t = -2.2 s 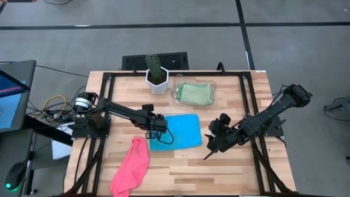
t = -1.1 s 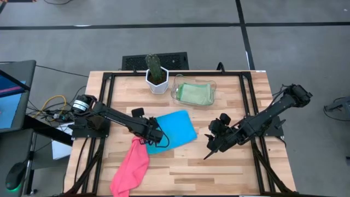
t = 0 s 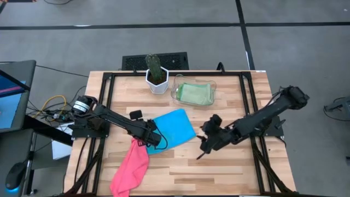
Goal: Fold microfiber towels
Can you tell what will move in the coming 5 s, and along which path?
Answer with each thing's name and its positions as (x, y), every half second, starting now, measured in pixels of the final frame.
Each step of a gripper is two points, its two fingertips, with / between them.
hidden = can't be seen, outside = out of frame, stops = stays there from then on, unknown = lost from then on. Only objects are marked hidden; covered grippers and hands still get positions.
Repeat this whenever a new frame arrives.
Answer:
blue microfiber towel: (168, 131) (168, 131) (168, 132) (168, 132) (167, 133) (167, 133) (167, 133) (168, 133) (168, 134) (179, 132) (182, 132)
robot's left gripper: (139, 124)/(140, 127) (152, 127)/(155, 133) (159, 138)/(160, 140) (158, 142)/(158, 142) (156, 151)/(156, 151) (157, 154)/(157, 154) (150, 155)/(150, 155) (151, 156)/(151, 156) (152, 153)/(152, 153) (155, 146)/(155, 146) (161, 141)/(161, 141)
robot's right gripper: (197, 136)/(201, 127) (191, 136)/(193, 131) (193, 138)/(193, 137) (190, 137)/(190, 137) (190, 137)/(190, 137) (190, 137)/(190, 137) (190, 137)/(190, 137) (190, 132)/(190, 131) (194, 140)/(194, 139) (205, 146)/(205, 146) (206, 150)/(207, 149)

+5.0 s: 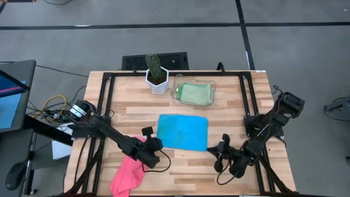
robot's left gripper: (161, 141)/(161, 141) (177, 145)/(177, 145) (189, 152)/(189, 152) (187, 148)/(187, 148) (186, 148)/(186, 148) (186, 148)/(186, 148) (182, 148)/(182, 148) (173, 148)/(173, 148) (169, 147)/(169, 147) (171, 147)/(171, 147) (176, 147)/(176, 147)
robot's right gripper: (206, 150)/(207, 149) (201, 155)/(202, 147) (203, 156)/(204, 150) (204, 154)/(205, 150) (202, 152)/(202, 151) (190, 145)/(191, 145) (183, 142)/(183, 142) (179, 142)/(179, 142) (173, 147)/(173, 147) (173, 148)/(172, 142) (193, 154)/(192, 146)

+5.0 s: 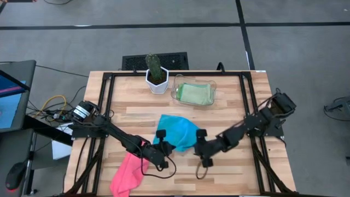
robot's left gripper: (176, 147)/(176, 147) (175, 145)/(175, 145) (175, 145)/(175, 145) (174, 145)/(174, 145) (173, 144)/(173, 144) (169, 143)/(169, 143) (170, 144)/(170, 144) (170, 143)/(170, 143) (167, 141)/(167, 141) (162, 135)/(162, 135) (162, 135)/(162, 135)
robot's right gripper: (193, 154)/(192, 146) (199, 147)/(198, 140) (197, 141)/(197, 138) (194, 137)/(194, 137) (188, 127)/(187, 127) (182, 127)/(182, 127) (177, 126)/(177, 125) (174, 126)/(173, 122) (180, 124)/(178, 116) (176, 125)/(173, 117) (170, 142)/(166, 134)

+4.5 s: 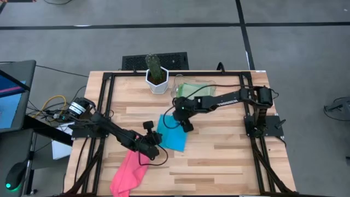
blue microfiber towel: (171, 132) (171, 132) (171, 132) (171, 132) (172, 132) (173, 133) (176, 135) (177, 135) (177, 135) (175, 139) (174, 142)
robot's left gripper: (162, 135)/(162, 135) (162, 135)/(162, 135) (161, 136)/(161, 136) (162, 136)/(162, 136) (162, 136)/(162, 136) (162, 136)/(162, 136) (171, 143)/(171, 143) (169, 145)/(169, 145) (168, 146)/(168, 146) (167, 150)/(167, 150) (165, 156)/(165, 156)
robot's right gripper: (176, 125)/(173, 117) (170, 142)/(166, 134) (168, 146)/(164, 139) (167, 148)/(163, 140) (167, 146)/(166, 143) (175, 149)/(175, 148) (179, 149)/(179, 149) (183, 149)/(183, 148) (188, 145)/(188, 144) (191, 148)/(191, 147) (189, 147)/(189, 146)

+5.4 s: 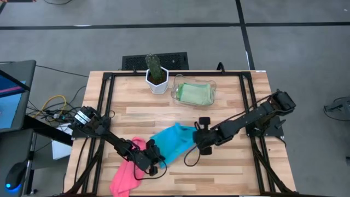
blue microfiber towel: (174, 143) (179, 142) (180, 144) (181, 144) (185, 148) (187, 148) stops
robot's left gripper: (163, 159)/(163, 159) (163, 159)/(163, 159) (164, 159)/(164, 159) (168, 157)/(168, 157) (173, 156)/(173, 156) (177, 162)/(177, 162) (175, 161)/(175, 161) (175, 160)/(175, 160) stops
robot's right gripper: (197, 136)/(197, 135) (206, 145)/(206, 143) (212, 152)/(213, 146) (201, 157)/(201, 152) (205, 159)/(205, 157) (205, 161)/(205, 160) (207, 160)/(208, 156) (214, 160)/(215, 158) (208, 132)/(208, 132) stops

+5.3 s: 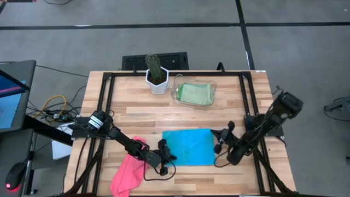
blue microfiber towel: (188, 147) (188, 147) (188, 147) (188, 147) (188, 147) (189, 148) (190, 153) (193, 169) (195, 163) (196, 160) (191, 181)
robot's left gripper: (176, 158)/(176, 158) (172, 159)/(172, 159) (166, 164)/(164, 169) (167, 165)/(166, 171) (167, 162)/(166, 168) (165, 161)/(165, 166) (166, 167)/(166, 167) (166, 170)/(166, 170) (166, 142)/(166, 142) (166, 158)/(166, 158) (164, 155)/(164, 155)
robot's right gripper: (210, 131)/(211, 130) (208, 160)/(207, 156) (213, 172)/(212, 164) (213, 168)/(213, 162) (214, 168)/(214, 162) (214, 168)/(214, 163) (214, 172)/(214, 171) (221, 177)/(221, 177) (217, 142)/(217, 142) (224, 168)/(224, 168) (223, 157)/(223, 157)

